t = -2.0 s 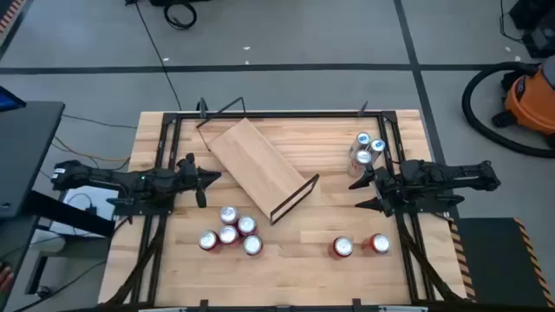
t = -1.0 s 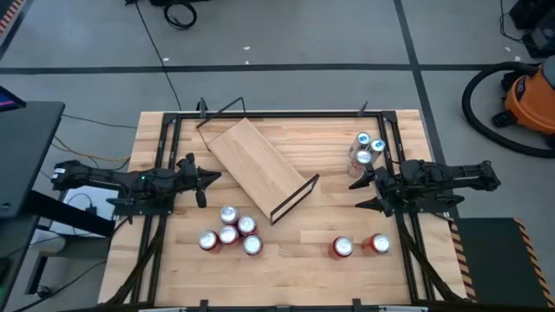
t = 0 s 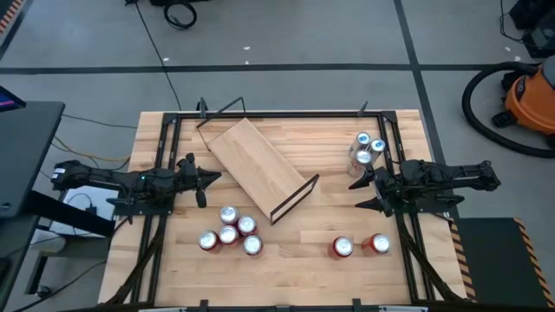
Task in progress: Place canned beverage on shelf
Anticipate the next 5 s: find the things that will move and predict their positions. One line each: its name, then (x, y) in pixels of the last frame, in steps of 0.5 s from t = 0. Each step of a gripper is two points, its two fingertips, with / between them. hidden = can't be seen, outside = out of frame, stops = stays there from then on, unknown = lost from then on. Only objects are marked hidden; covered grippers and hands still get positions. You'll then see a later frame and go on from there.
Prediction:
robot's left gripper: (221, 174)/(222, 176) (219, 163)/(219, 164) (217, 160)/(217, 160) (211, 149)/(211, 149) (198, 130)/(197, 130) (212, 121)/(212, 121) (219, 131)/(220, 135) (222, 179)/(225, 184) (198, 229)/(203, 237) (191, 244)/(199, 261) (189, 231)/(196, 255)
robot's right gripper: (354, 205)/(348, 188) (354, 205)/(348, 188) (354, 205)/(348, 188) (353, 199)/(347, 180) (374, 154)/(363, 144) (350, 143)/(348, 131) (325, 149)/(322, 131) (308, 158)/(309, 138) (309, 170)/(309, 151) stops

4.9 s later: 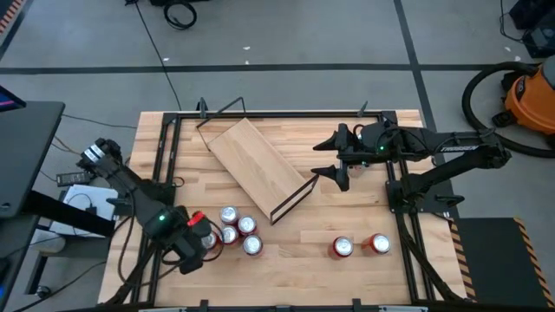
robot's left gripper: (188, 233)/(195, 257) (194, 228)/(203, 250) (202, 230)/(211, 252) (211, 231)/(216, 254) (212, 233)/(218, 255) (205, 232)/(211, 249) (197, 205)/(206, 221) (219, 177)/(229, 189) (259, 171)/(266, 187) (271, 184)/(277, 200) (272, 184)/(277, 200)
robot's right gripper: (311, 170)/(313, 149) (310, 170)/(313, 149) (309, 169)/(312, 148) (309, 169)/(312, 148) (309, 168)/(312, 148) (309, 169)/(312, 148) (309, 170)/(312, 149) (309, 168)/(312, 148) (319, 156)/(326, 137) stops

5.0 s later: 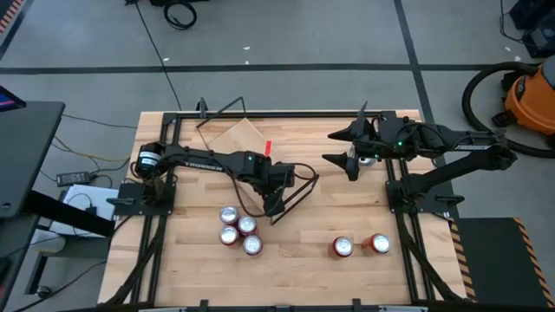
robot's left gripper: (272, 184)/(277, 200) (271, 185)/(278, 206) (267, 177)/(275, 199) (269, 162)/(279, 183) (274, 160)/(282, 182) (249, 165)/(254, 190) (240, 163)/(245, 187) stops
robot's right gripper: (322, 156)/(328, 136) (322, 156)/(328, 136) (327, 178)/(328, 158) (343, 198)/(340, 176) (348, 233)/(342, 210) (342, 253)/(341, 230) (342, 255)/(342, 232) (343, 256)/(342, 233) (339, 258)/(338, 235) stops

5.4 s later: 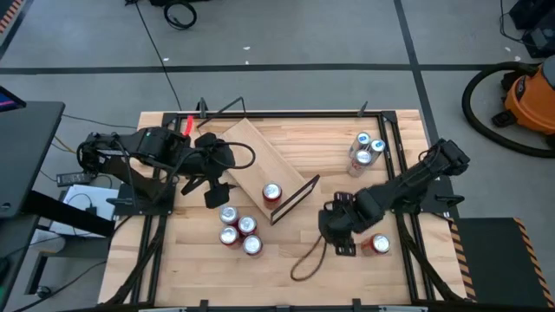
red soda can: (272, 195) (272, 195) (272, 195) (272, 195) (272, 195) (272, 198) (272, 202) stops
orange-red soda can: hidden hidden (315, 156) (298, 171) (288, 181) (288, 184) (289, 186) (290, 188) (291, 189) stops
robot's left gripper: (230, 162)/(235, 186) (237, 152)/(242, 176) (239, 143)/(246, 167) (238, 142)/(245, 166) (233, 143)/(241, 166) (222, 140)/(231, 164) stops
robot's right gripper: (335, 237)/(335, 217) (337, 181)/(340, 161) (319, 158)/(321, 139) (297, 176)/(298, 158) (284, 190)/(287, 173) (280, 195)/(283, 177) (282, 195)/(285, 178) (286, 199)/(290, 181) (289, 201)/(293, 182) (292, 199)/(296, 180) (287, 188)/(292, 169)

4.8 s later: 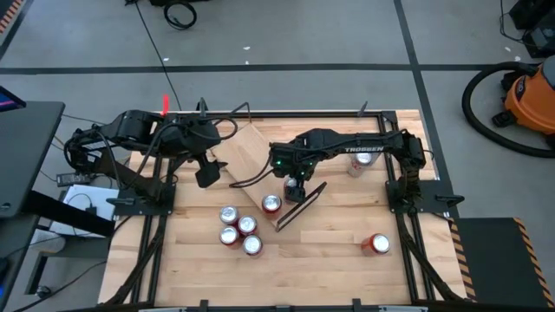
robot's left gripper: (219, 140)/(227, 163) (219, 140)/(228, 163) (219, 139)/(228, 161) (219, 139)/(228, 161) (219, 139)/(228, 162) (236, 162)/(244, 183) (243, 180)/(254, 196) (248, 191)/(260, 205) (252, 192)/(264, 207) (249, 192)/(256, 210) (249, 210)/(246, 231)
robot's right gripper: (291, 196)/(295, 176) (282, 176)/(289, 158) (287, 176)/(294, 160) (294, 180)/(300, 163) (300, 176)/(306, 159) (309, 154)/(318, 137) (310, 159)/(319, 140) (310, 159)/(319, 140) (310, 160)/(319, 141) stops

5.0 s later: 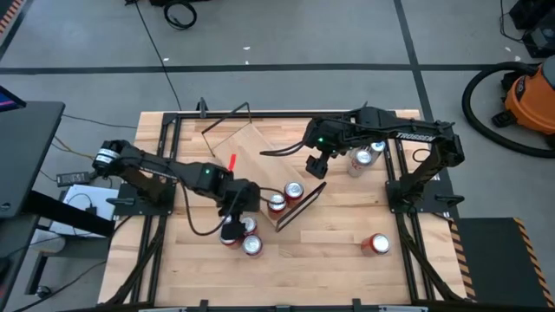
red soda can: (247, 226) (247, 226) (248, 227) (248, 227) (251, 224) (249, 213) (251, 198) (265, 177) (277, 168) (259, 177) (258, 181)
robot's left gripper: (249, 210)/(246, 231) (252, 211)/(247, 233) (251, 213)/(245, 235) (251, 214)/(246, 235) (251, 210)/(248, 229) (251, 200)/(249, 219) (252, 182)/(251, 201) (264, 162)/(262, 180) (274, 154)/(273, 172) (261, 162)/(253, 179) (263, 169)/(251, 184)
robot's right gripper: (307, 163)/(317, 144) (306, 164)/(316, 145) (306, 165)/(316, 146) (306, 165)/(316, 146) (306, 165)/(316, 146) (308, 166)/(317, 146) (308, 166)/(317, 146) (318, 162)/(327, 143) stops

